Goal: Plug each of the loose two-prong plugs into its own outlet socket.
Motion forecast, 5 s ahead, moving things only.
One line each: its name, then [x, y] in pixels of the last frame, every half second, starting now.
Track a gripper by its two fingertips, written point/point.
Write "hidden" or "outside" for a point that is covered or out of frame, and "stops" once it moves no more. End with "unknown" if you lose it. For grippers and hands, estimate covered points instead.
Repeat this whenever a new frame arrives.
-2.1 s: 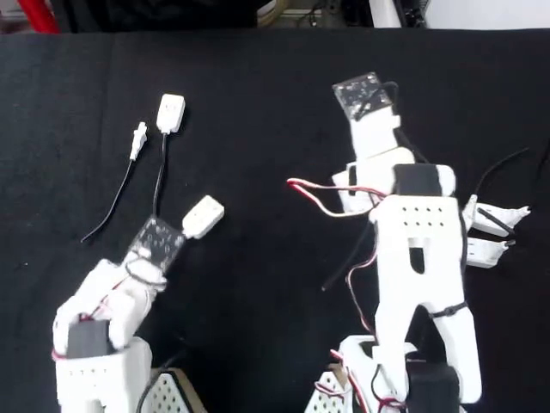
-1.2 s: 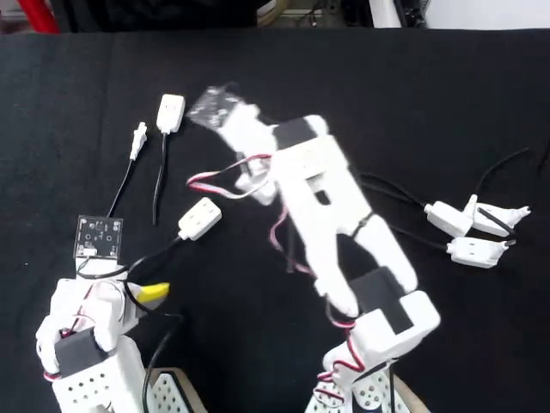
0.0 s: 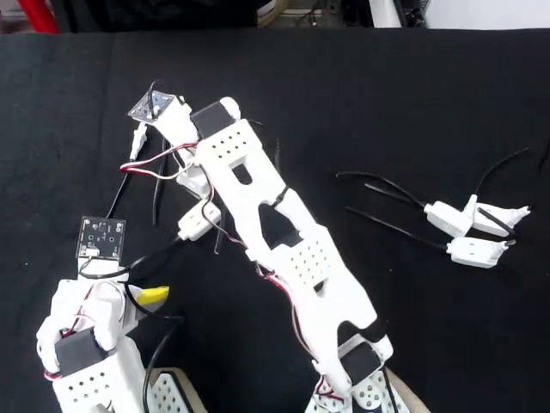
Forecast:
white outlet socket with black cord: [185, 232] [184, 234] [184, 234] [185, 234] [186, 235] [183, 237] [181, 239] [180, 240] [174, 247] [165, 257] [174, 250]
right robot gripper: [198, 197]/[218, 181] [203, 206]/[224, 189] [202, 207]/[222, 191] [200, 208]/[220, 191] [203, 213]/[224, 197] [197, 215]/[218, 199] [190, 216]/[212, 202] [189, 218]/[210, 203] [185, 227]/[207, 219] [180, 241]/[204, 243] [185, 231]/[209, 236]

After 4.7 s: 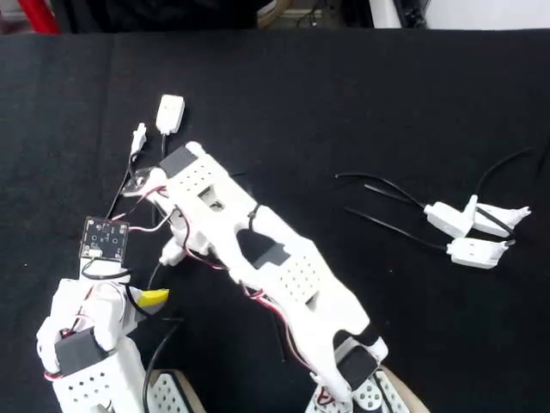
white outlet socket with black cord: [166, 258] [179, 245] [180, 249] [180, 249] [177, 247] [174, 239] [181, 227] [214, 217] [230, 315] [233, 308] [234, 310]
left robot gripper: [168, 291]/[105, 274] [168, 291]/[105, 274] [168, 291]/[105, 274] [168, 291]/[105, 274] [168, 287]/[102, 271] [139, 219]/[67, 230] [127, 195]/[53, 223] [129, 197]/[56, 225] [142, 205]/[67, 227] [166, 249]/[93, 244] [230, 271]/[157, 248]
right robot gripper: [180, 241]/[204, 243] [188, 225]/[212, 232] [187, 223]/[211, 232] [187, 223]/[211, 232] [184, 219]/[208, 229] [177, 209]/[199, 216] [181, 197]/[203, 200] [220, 185]/[239, 174] [272, 217]/[286, 202] [296, 219]/[308, 204] [391, 209]/[405, 197]

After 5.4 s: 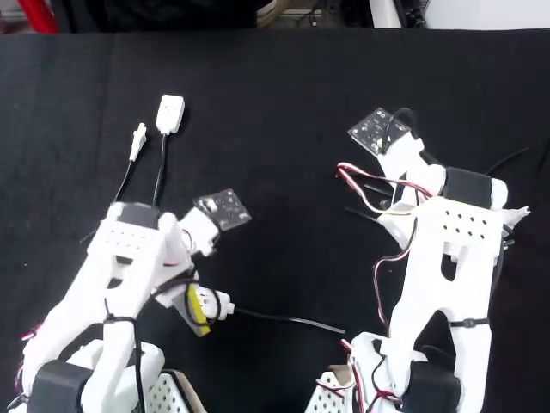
white outlet socket with black cord: [234, 310] [237, 313] [234, 282] [215, 248] [196, 215] stops
left robot gripper: [206, 334]/[187, 271] [227, 343]/[211, 287] [211, 309]/[206, 279] [191, 276]/[184, 246] [195, 247]/[173, 225] [195, 257]/[172, 232] [193, 234]/[170, 220] [185, 231]/[165, 224] [183, 242]/[164, 233] [187, 255]/[167, 239] [191, 268]/[170, 245]
right robot gripper: [391, 212]/[405, 200] [391, 213]/[405, 200] [390, 213]/[404, 201] [390, 213]/[404, 201] [390, 213]/[404, 201] [385, 214]/[399, 202] [385, 214]/[399, 202] [377, 214]/[391, 202] [372, 213]/[386, 201] stops

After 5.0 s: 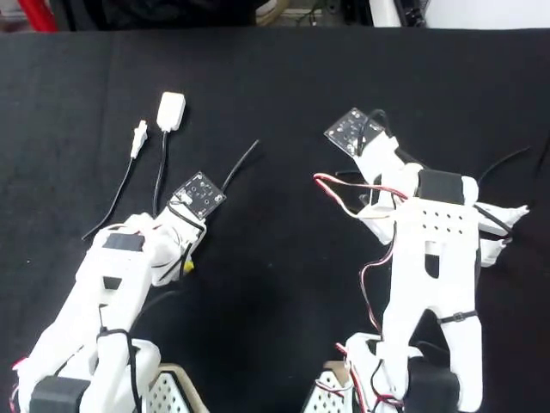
white outlet socket with black cord: [198, 219] [198, 217] [198, 216] [198, 216] [199, 214] [198, 213] [208, 225] [214, 232] [217, 233] [216, 232] [227, 239]
left robot gripper: [191, 268]/[170, 245] [189, 258]/[169, 237] [188, 248]/[169, 229] [186, 237]/[168, 224] [187, 232]/[171, 221] [184, 235]/[169, 223] [205, 260]/[188, 243] [221, 288]/[203, 268] [213, 273]/[194, 253] [195, 257]/[174, 243] [207, 246]/[184, 235]

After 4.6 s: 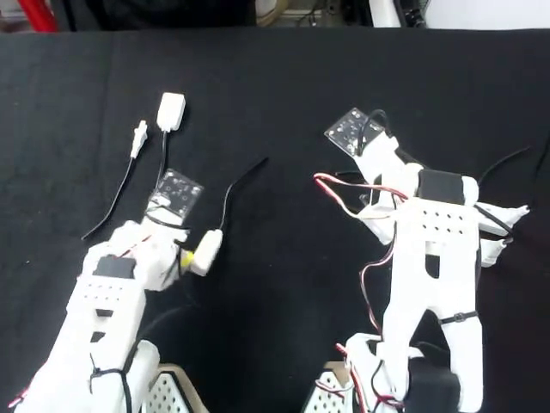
white outlet socket with black cord: [216, 232] [230, 240] [230, 240] [202, 237] [180, 262] stops
left robot gripper: [192, 257]/[170, 244] [211, 243]/[187, 232] [242, 239]/[211, 231] [217, 240]/[187, 234] [201, 272]/[175, 267] [187, 277]/[170, 263] [172, 282]/[165, 259] [160, 291]/[156, 260] [179, 301]/[176, 271] [222, 303]/[221, 280] [230, 297]/[229, 275]

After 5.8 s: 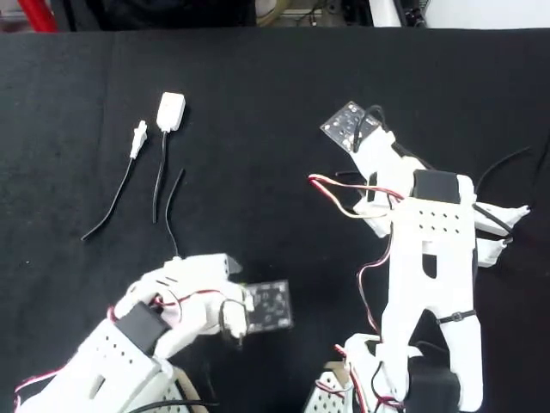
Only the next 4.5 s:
white outlet socket with black cord: [180, 261] [182, 261] [198, 261] [202, 261] [202, 261] [190, 270] [182, 286] [179, 296] [180, 296] [184, 294]
left robot gripper: [242, 288]/[241, 268] [169, 282]/[165, 262] [194, 279]/[189, 261] [203, 245]/[192, 228] [210, 225]/[187, 215] [193, 239]/[173, 232] [177, 267]/[157, 261] [160, 288]/[139, 282] [159, 295]/[140, 287] [186, 308]/[171, 291]

